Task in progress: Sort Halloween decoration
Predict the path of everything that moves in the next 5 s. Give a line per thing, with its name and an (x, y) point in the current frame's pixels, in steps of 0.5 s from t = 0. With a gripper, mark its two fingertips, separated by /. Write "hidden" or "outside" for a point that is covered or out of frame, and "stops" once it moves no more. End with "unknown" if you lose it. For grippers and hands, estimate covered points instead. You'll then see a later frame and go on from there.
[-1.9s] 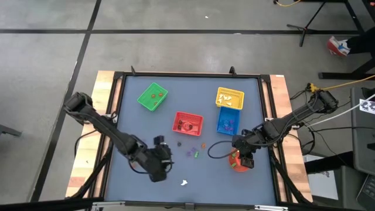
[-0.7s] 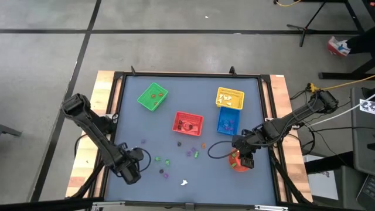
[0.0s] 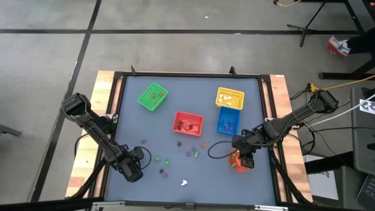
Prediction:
robot's left gripper: (133, 163)/(135, 169) (133, 163)/(135, 167) (134, 164)/(135, 167) (139, 166)/(140, 168) (152, 162)/(153, 164) (167, 137)/(169, 139) (168, 113)/(169, 115) (160, 97)/(162, 98) (157, 92)/(159, 95) stops
robot's right gripper: (239, 158)/(239, 152) (239, 158)/(239, 152) (239, 158)/(239, 152) (238, 159)/(239, 152) (235, 160)/(235, 154) (235, 161)/(235, 154) (235, 160)/(235, 154) (232, 156)/(232, 150) (226, 152)/(226, 145) (218, 154)/(216, 147) (205, 162)/(202, 156)

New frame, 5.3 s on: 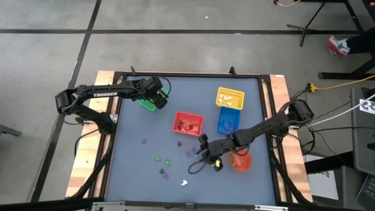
small green toy: (196, 155) (196, 155) (196, 155) (196, 155) (195, 155) (201, 155) (216, 157) (232, 161) stops
robot's right gripper: (199, 161)/(196, 154) (199, 158)/(196, 153) (198, 157)/(196, 154) (197, 156)/(196, 154) (198, 156)/(196, 154) (197, 155)/(196, 152) (213, 158)/(212, 155) (234, 162)/(233, 159) (239, 162)/(239, 159) (239, 161)/(238, 159) (240, 162)/(238, 155)

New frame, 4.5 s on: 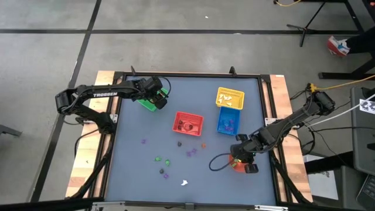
robot's left gripper: (157, 91)/(161, 96) (157, 91)/(161, 96) (157, 91)/(161, 96) (170, 95)/(173, 100) (183, 116)/(183, 122) (182, 136)/(182, 143) (182, 140)/(182, 148) (181, 142)/(181, 149) stops

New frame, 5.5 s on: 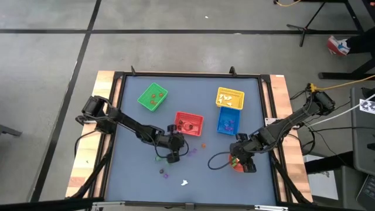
robot's left gripper: (183, 144)/(183, 147) (197, 137)/(197, 141) (194, 125)/(195, 128) (193, 124)/(193, 127) (193, 121)/(194, 129) (195, 121)/(196, 130) (194, 133)/(194, 142) (182, 157)/(180, 166) (179, 163)/(177, 172) stops
robot's right gripper: (238, 163)/(236, 155) (238, 163)/(236, 155) (238, 163)/(236, 155) (238, 163)/(236, 155) (238, 163)/(236, 155) (234, 160)/(233, 152) (220, 165)/(219, 156) (200, 167)/(199, 158) (193, 156)/(194, 148) (193, 154)/(195, 147) (194, 153)/(195, 145)

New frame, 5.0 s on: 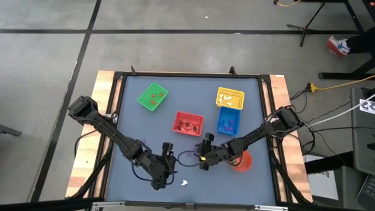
robot's right gripper: (194, 153)/(195, 145) (193, 153)/(195, 145) (193, 154)/(195, 146) (194, 154)/(195, 147) (194, 152)/(195, 150) (194, 152)/(195, 151) (194, 155)/(195, 153) (196, 154)/(196, 152) (192, 160)/(192, 156) (189, 164)/(189, 155) (188, 162)/(189, 154)

